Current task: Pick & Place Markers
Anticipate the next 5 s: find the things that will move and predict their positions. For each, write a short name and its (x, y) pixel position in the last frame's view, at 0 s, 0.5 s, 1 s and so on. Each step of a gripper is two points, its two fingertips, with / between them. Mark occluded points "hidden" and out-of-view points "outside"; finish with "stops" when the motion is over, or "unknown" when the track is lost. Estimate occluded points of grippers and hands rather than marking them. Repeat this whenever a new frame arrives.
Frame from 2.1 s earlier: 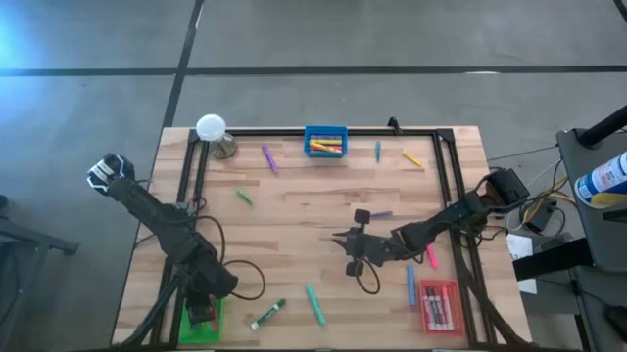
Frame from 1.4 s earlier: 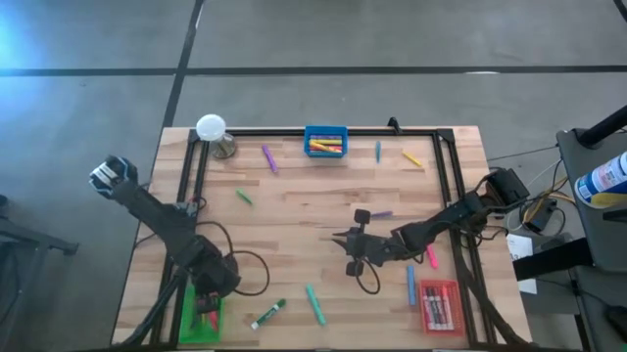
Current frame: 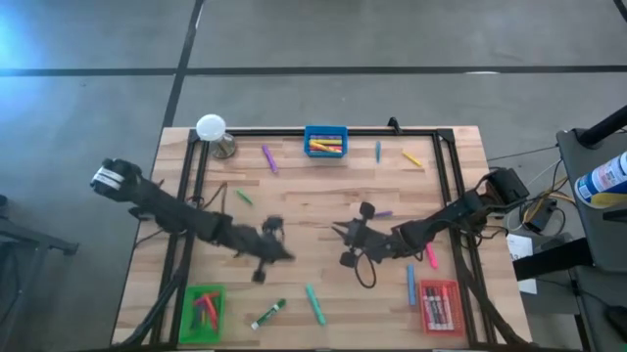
purple crayon: (381, 214) hidden hidden hidden hidden hidden (352, 204) (334, 210) (313, 218) stops
robot's left gripper: (293, 261)/(293, 261) (288, 205)/(288, 205) (290, 209)/(290, 209) (293, 207)/(294, 214) (292, 211)/(293, 218) (292, 211)/(293, 219) (294, 210)/(295, 217) (299, 208)/(298, 215) (304, 206)/(302, 214) (305, 209)/(303, 218) (309, 211)/(307, 217)
robot's right gripper: (332, 227)/(333, 224) (348, 224)/(349, 221) (371, 227)/(373, 219) (379, 219)/(381, 208) (385, 217)/(386, 208) (385, 217)/(385, 214) (358, 212)/(359, 210) (335, 216)/(335, 214) (311, 224)/(311, 222) stops

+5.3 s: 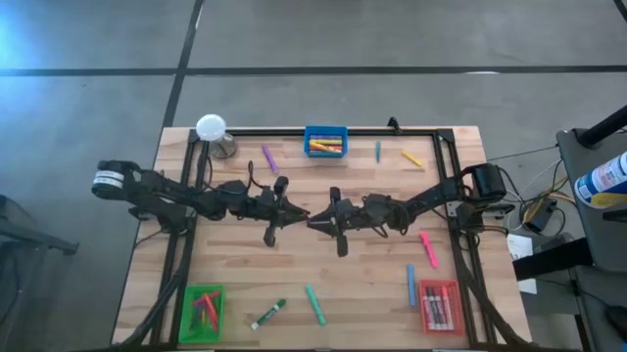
purple crayon: (309, 219) hidden hidden hidden hidden hidden (199, 311) stops
robot's left gripper: (308, 213)/(308, 214) (297, 217)/(297, 218) (260, 264)/(260, 266) (224, 307)/(224, 309) (215, 308)/(215, 311) (209, 301)/(211, 310) (258, 286)/(257, 288) (294, 239)/(294, 239) (284, 224)/(284, 224) stops
robot's right gripper: (307, 224)/(307, 221) (310, 228)/(309, 219) (311, 228)/(311, 223) (312, 231)/(312, 228) (312, 231)/(312, 228) (312, 231)/(312, 228) (312, 224)/(312, 221) (342, 218)/(344, 215) (387, 237)/(390, 234) (402, 270)/(411, 265) (407, 270)/(416, 266)

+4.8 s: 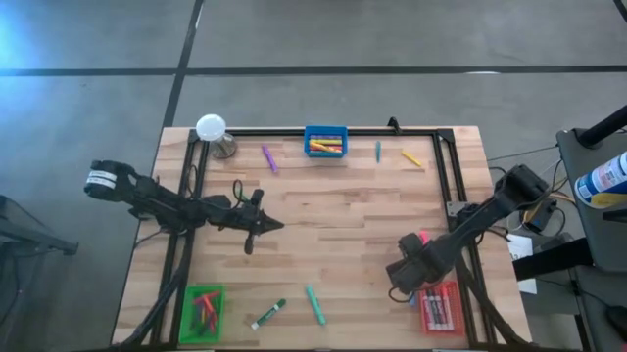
blue marker: (411, 286) hidden hidden hidden hidden hidden (324, 141) stops
robot's left gripper: (284, 225)/(284, 225) (284, 226)/(284, 226) (284, 225)/(284, 225) (284, 226)/(284, 226) (283, 226)/(283, 226) (283, 226)/(283, 226) (284, 221)/(284, 221) (285, 218)/(285, 218) (285, 211)/(285, 211) (285, 212)/(285, 212) (284, 205)/(284, 205)
robot's right gripper: (408, 270)/(418, 265) (404, 273)/(411, 269) (392, 269)/(395, 266) (340, 201)/(342, 197) (312, 133)/(313, 129) (313, 136)/(314, 130) (327, 141)/(329, 138) (351, 159)/(352, 158) (378, 157)/(378, 157) stops

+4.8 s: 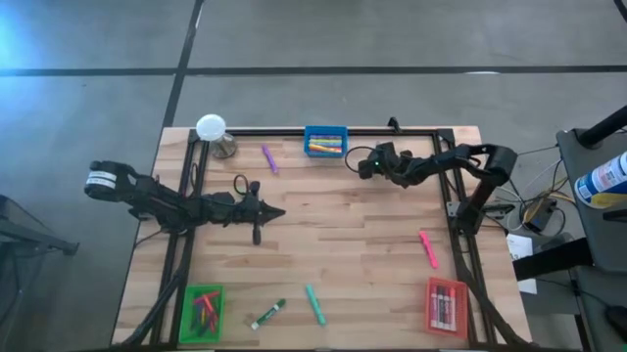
teal crayon: (378, 152) (373, 157) (326, 196) (305, 209) (300, 207) (298, 210) stops
robot's right gripper: (374, 159)/(380, 158) (373, 166)/(374, 166) (334, 200)/(335, 199) (314, 214)/(314, 212) (305, 215)/(305, 213) stops

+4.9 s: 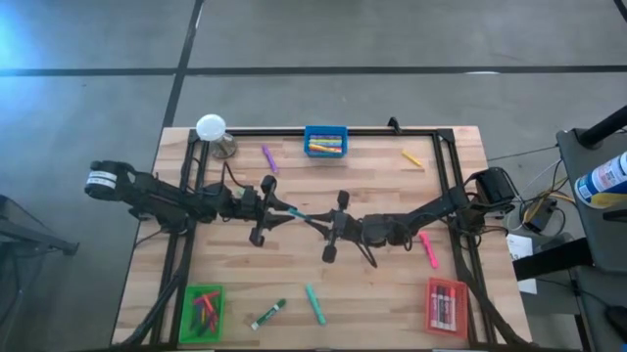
teal crayon: (299, 214) (299, 217) (298, 218) hidden hidden hidden hidden hidden (204, 333) stops
robot's left gripper: (295, 209)/(294, 216) (298, 212)/(297, 219) (298, 215)/(297, 218) (288, 221)/(288, 224) (242, 266)/(243, 269) (216, 302)/(217, 305) (208, 307)/(209, 314) (242, 274)/(242, 275) (269, 212)/(269, 212) (269, 178)/(272, 180) (273, 169)/(279, 172)

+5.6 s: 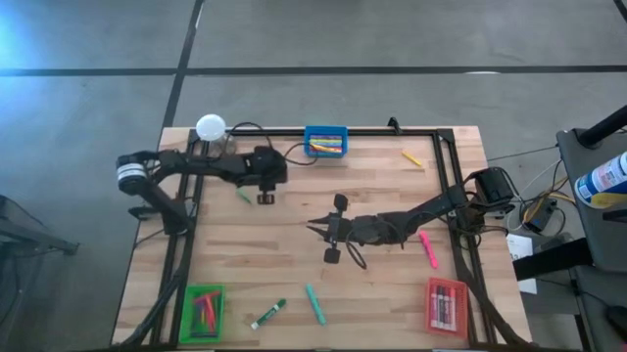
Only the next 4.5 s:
robot's left gripper: (275, 174)/(275, 181) (273, 166)/(271, 173) (274, 163)/(272, 170) (270, 167)/(269, 173) (268, 171)/(267, 173) (277, 177)/(276, 179) (285, 175)/(284, 178) (310, 144)/(310, 147) (325, 137)/(325, 140) (329, 136)/(329, 140)
robot's right gripper: (307, 225)/(308, 222) (308, 225)/(308, 222) (308, 225)/(308, 222) (308, 225)/(309, 222) (308, 225)/(309, 222) (308, 225)/(309, 222) (309, 226)/(310, 222) (310, 227)/(310, 223) (332, 240)/(333, 236) (342, 237)/(343, 234)

